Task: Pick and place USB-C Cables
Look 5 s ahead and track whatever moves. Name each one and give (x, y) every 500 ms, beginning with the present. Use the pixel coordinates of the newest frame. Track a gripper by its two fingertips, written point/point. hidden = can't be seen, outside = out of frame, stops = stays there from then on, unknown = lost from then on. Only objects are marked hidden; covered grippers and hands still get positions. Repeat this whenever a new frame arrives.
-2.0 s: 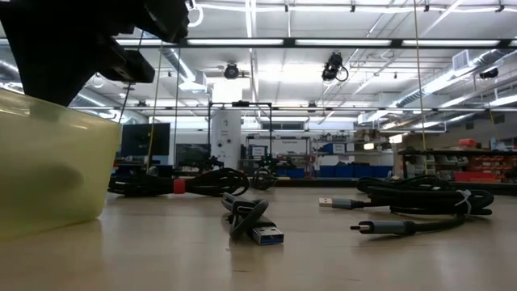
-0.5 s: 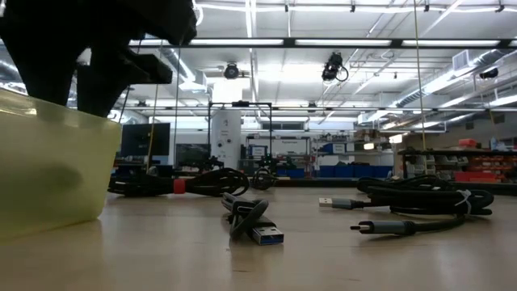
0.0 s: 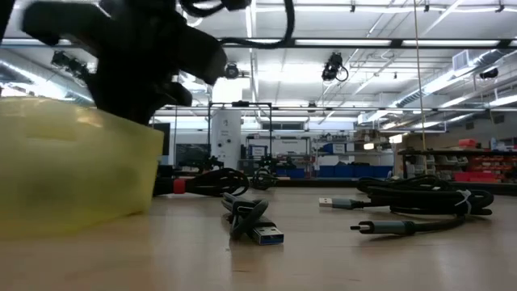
translucent yellow plastic bin: (74, 166) (187, 121) (277, 128) (277, 145) (258, 160) (269, 169) (274, 172) stops
knotted dark cable: (77, 188) (183, 139) (268, 147) (264, 159) (243, 169) (252, 177) stops
long black cable with red strap: (179, 184) (179, 184) (179, 184) (147, 183) (125, 183) stops
robot's left gripper: (125, 160)/(123, 159) (244, 102)/(244, 102) (305, 80)/(305, 80) (301, 129)/(301, 129) (303, 136)/(303, 136) (302, 160)/(302, 160) (307, 167)/(307, 167) (306, 171)/(307, 171) (317, 83)/(321, 78) (222, 10)/(226, 5) outside
robot's right gripper: outside outside outside outside outside outside outside outside outside (398, 26)/(401, 43) (384, 92)/(391, 98)

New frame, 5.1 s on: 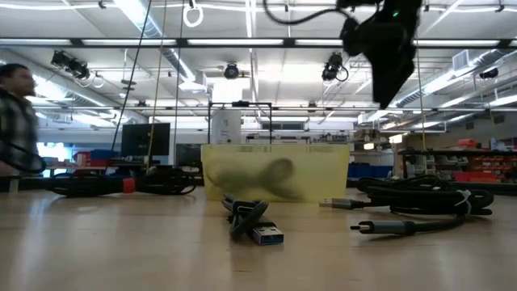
bundled black cable: (401, 188) (401, 188) (401, 188) (374, 149) (329, 83) (299, 63) (292, 109) (286, 155) (282, 179) stops
robot's right gripper: (375, 103)/(382, 108) (369, 151)/(376, 154) (405, 196)/(413, 198) (413, 198)/(414, 198) (342, 73)/(343, 77) (289, 76)/(289, 82) (296, 156)/(296, 159) (301, 181)/(300, 183) (292, 151)/(289, 159) (335, 122)/(334, 124) (370, 126)/(376, 128)

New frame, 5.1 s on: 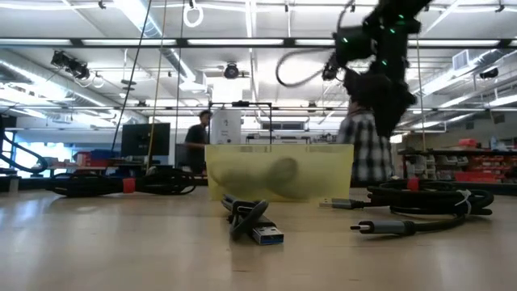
small black cable with red strap: (415, 185) (415, 185) (415, 185) (407, 170) (371, 131) (310, 93) (306, 131) (285, 134) (279, 135) (277, 138) (288, 167)
robot's right gripper: (381, 136)/(387, 138) (410, 172)/(420, 170) (409, 196)/(418, 194) (409, 188)/(413, 188) (353, 109)/(355, 111) (307, 95)/(308, 99) (308, 142)/(307, 146) (284, 139)/(283, 143) (276, 140)/(276, 144) (276, 144)/(276, 147) (292, 171)/(292, 174)

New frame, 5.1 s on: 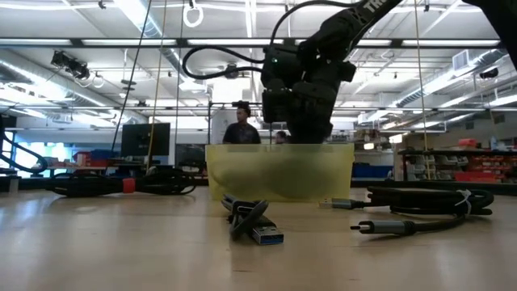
small black cable with red strap: (289, 171) (289, 171) (288, 169) (285, 163) (281, 148) (287, 167) (287, 175) stops
robot's right gripper: (293, 173)/(293, 176) (291, 174)/(291, 177) (291, 174)/(291, 177) (290, 170)/(290, 176) (282, 150)/(282, 158) (296, 169)/(296, 172) (289, 170)/(289, 179) (255, 109)/(254, 126) outside/(242, 30) outside/(353, 22) (424, 20)/(407, 58)

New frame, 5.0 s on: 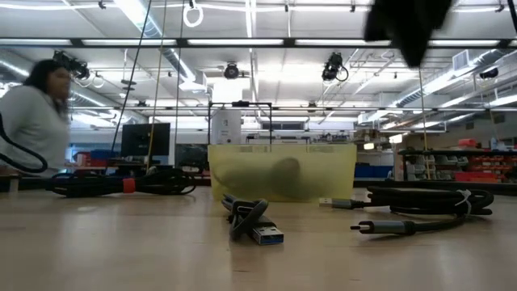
coiled black cable with white tie: (422, 206) (422, 206) (422, 206) (422, 206) (422, 206) (422, 206) (422, 206) (426, 206) (417, 163) (346, 13) (297, 63)
robot's right gripper: (439, 29)/(420, 65) outside outside (460, 148)/(441, 153) (419, 152)/(408, 155) (396, 150)/(391, 157) (414, 175)/(412, 182) (447, 216)/(442, 219) (455, 209)/(454, 210) outside (295, 65)/(295, 67)

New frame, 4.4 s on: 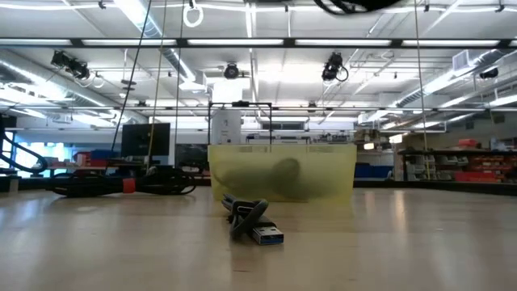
translucent yellow plastic bin: (283, 173) (283, 173) (285, 173) (288, 173) (289, 173) (292, 173) stops
bundled black cable: (284, 184) (284, 184) (285, 184) (288, 184) (290, 185) (292, 185) stops
small black cable with red strap: (286, 176) (286, 176) (288, 177) (291, 177) (292, 177) (296, 178) stops
coiled black cable with white tie: (355, 2) (307, 53) (307, 126) (312, 153) (315, 161) (322, 168) (311, 158) (297, 142) (313, 158) (317, 164) (317, 164)
robot's right gripper: outside (291, 40)/(290, 42) (320, 144)/(320, 145) (300, 147)/(300, 149) (324, 176)/(324, 177) (323, 175)/(323, 179) (293, 119)/(295, 135) (311, 114)/(311, 126) (338, 158)/(337, 166) (314, 117)/(315, 132) (291, 54)/(292, 69)

